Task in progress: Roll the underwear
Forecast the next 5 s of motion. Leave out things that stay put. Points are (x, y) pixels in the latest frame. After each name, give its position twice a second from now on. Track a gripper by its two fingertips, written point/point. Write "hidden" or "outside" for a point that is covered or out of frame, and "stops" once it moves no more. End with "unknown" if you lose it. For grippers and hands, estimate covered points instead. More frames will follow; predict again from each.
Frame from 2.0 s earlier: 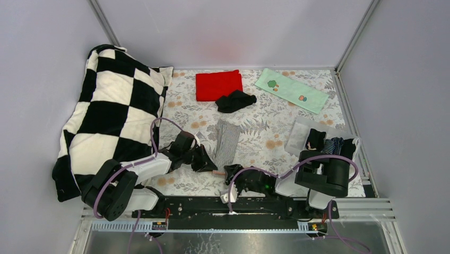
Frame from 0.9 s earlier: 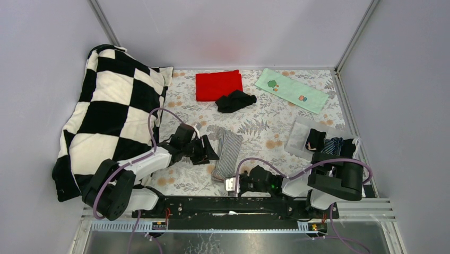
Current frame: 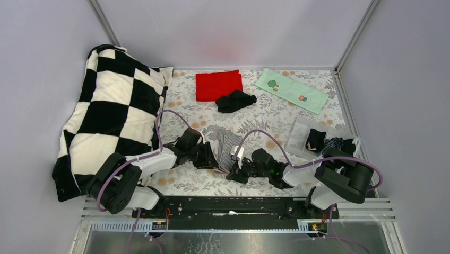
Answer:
robot's right gripper: (226, 176)/(227, 175) (225, 172)/(226, 172) (226, 170)/(226, 170) (227, 169)/(228, 169) (227, 170)/(228, 170) (227, 169)/(228, 169) (228, 166)/(235, 165) (238, 161)/(244, 151) (235, 181)/(233, 168) (230, 184)/(225, 173) (228, 174)/(228, 172)

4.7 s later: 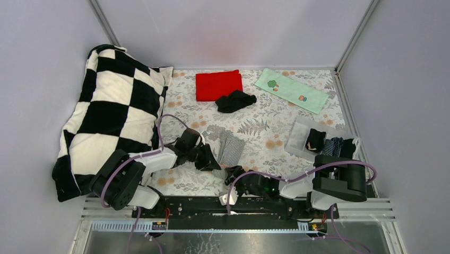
grey striped underwear: (229, 155) (230, 156) (231, 159) (233, 157) (234, 156) (235, 155) (233, 149) stops
robot's left gripper: (219, 168)/(220, 167) (218, 167)/(221, 166) (210, 159)/(219, 155) (210, 159)/(218, 155) (210, 161)/(218, 157) (213, 160)/(222, 157) (217, 162)/(226, 160) (220, 157)/(229, 154) (222, 154)/(231, 152) (220, 151)/(229, 149) (225, 151)/(228, 151)
robot's right gripper: (228, 179)/(225, 169) (228, 173)/(228, 173) (230, 176)/(230, 176) (230, 172)/(230, 172) (231, 170)/(231, 170) (235, 167)/(235, 167) (237, 160)/(237, 160) (236, 160)/(236, 160) (238, 158)/(239, 158) stops

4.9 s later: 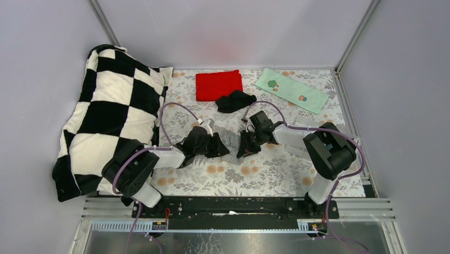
grey striped underwear: (232, 146) (233, 147) (236, 147) (236, 147) (235, 148) (235, 149) (233, 152) (233, 156) (234, 157) (241, 155) (247, 154)
robot's left gripper: (223, 151)/(228, 150) (228, 151)/(228, 151) (229, 151)/(229, 151) (230, 151)/(230, 151) (227, 152)/(227, 152) (227, 153)/(227, 153) (225, 153)/(225, 153) (207, 145)/(216, 143) (206, 149)/(216, 146) (211, 149)/(221, 146) (218, 150)/(228, 148)
robot's right gripper: (239, 157)/(241, 157) (243, 157)/(248, 157) (251, 151)/(257, 147) (241, 166)/(241, 154) (243, 171)/(239, 159) (241, 165)/(236, 155) (236, 160)/(236, 160) (234, 166)/(234, 166) (237, 166)/(237, 166) (243, 161)/(243, 161) (253, 161)/(253, 161)

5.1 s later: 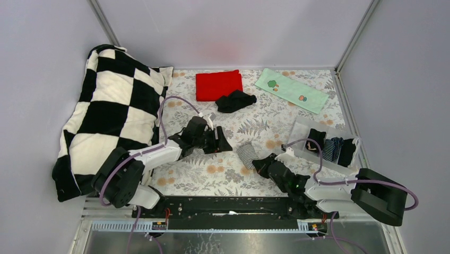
grey striped underwear: (248, 154) (250, 155) (251, 156) (250, 158) (251, 159) (251, 160) (250, 160) (248, 157) (235, 146) (217, 143) (213, 151)
robot's left gripper: (222, 149)/(232, 148) (234, 149)/(243, 149) (237, 155)/(249, 154) (240, 153)/(252, 150) (243, 155)/(255, 151) (247, 156)/(257, 152) (249, 156)/(252, 155) (247, 154)/(250, 154) (241, 142)/(243, 144) (216, 141)/(217, 147) (216, 150)/(217, 157)
robot's right gripper: (254, 162)/(254, 162) (257, 162)/(257, 162) (256, 163)/(256, 163) (255, 165)/(255, 165) (254, 166)/(254, 166) (253, 166)/(253, 166) (253, 167)/(253, 167) (261, 165)/(268, 173) (253, 154)/(264, 149) (239, 159)/(246, 135) (228, 155)/(231, 125)

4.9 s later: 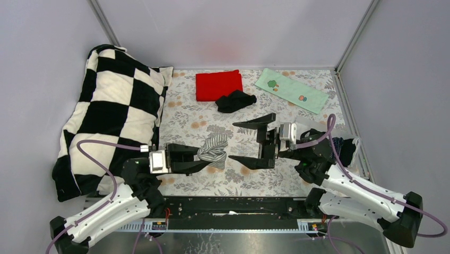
grey striped underwear: (213, 151) (215, 149) (215, 147) (215, 145) (214, 143) (223, 135) (261, 115) (300, 125) (303, 127) (302, 131) (298, 140)
robot's left gripper: (216, 150)/(217, 157) (218, 149)/(219, 156) (217, 147)/(219, 154) (217, 146)/(218, 153) (216, 141)/(218, 152) (212, 124)/(222, 150) (214, 116)/(230, 128) (196, 120)/(215, 125) (193, 126)/(211, 129) stops
robot's right gripper: (229, 154)/(233, 125) (225, 165)/(223, 134) (220, 164)/(218, 140) (219, 156)/(218, 146) (219, 147)/(219, 147) (224, 142)/(224, 142) (264, 116)/(264, 116) (300, 123)/(300, 123) (302, 127)/(302, 127) (302, 129)/(302, 129) (300, 135)/(300, 135)

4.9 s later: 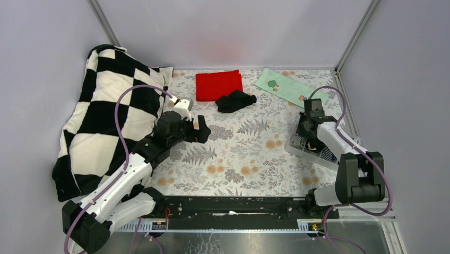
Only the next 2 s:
robot's left gripper: (191, 126)/(209, 130) (192, 127)/(210, 130) (192, 126)/(210, 130) (179, 129)/(198, 128) (162, 131)/(182, 128)
robot's right gripper: (300, 134)/(300, 134) (294, 133)/(306, 135) (296, 125)/(312, 129) (299, 119)/(319, 126) (300, 128)/(321, 130)

